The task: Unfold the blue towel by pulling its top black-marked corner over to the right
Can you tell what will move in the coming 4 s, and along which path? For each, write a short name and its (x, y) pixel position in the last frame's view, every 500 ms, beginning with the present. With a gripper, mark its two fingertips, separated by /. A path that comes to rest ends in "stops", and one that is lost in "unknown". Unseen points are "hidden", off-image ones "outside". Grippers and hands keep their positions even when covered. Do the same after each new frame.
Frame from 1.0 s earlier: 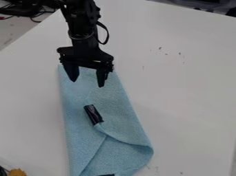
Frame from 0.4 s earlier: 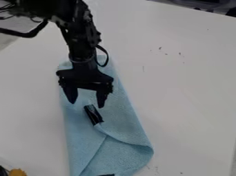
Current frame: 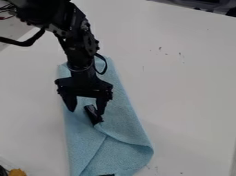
blue towel with black-taped corners: (100, 122) (100, 122) (101, 122) (102, 123) (104, 120) (108, 116) (113, 116) (115, 116) (117, 116)
black robot gripper: (72, 112)/(100, 115) (77, 112)/(100, 116) (82, 111)/(99, 114) (90, 109)/(97, 110) (113, 96)/(118, 97) (144, 87)/(149, 87) (157, 88)/(165, 90) (159, 90)/(176, 94) (162, 91)/(187, 98)

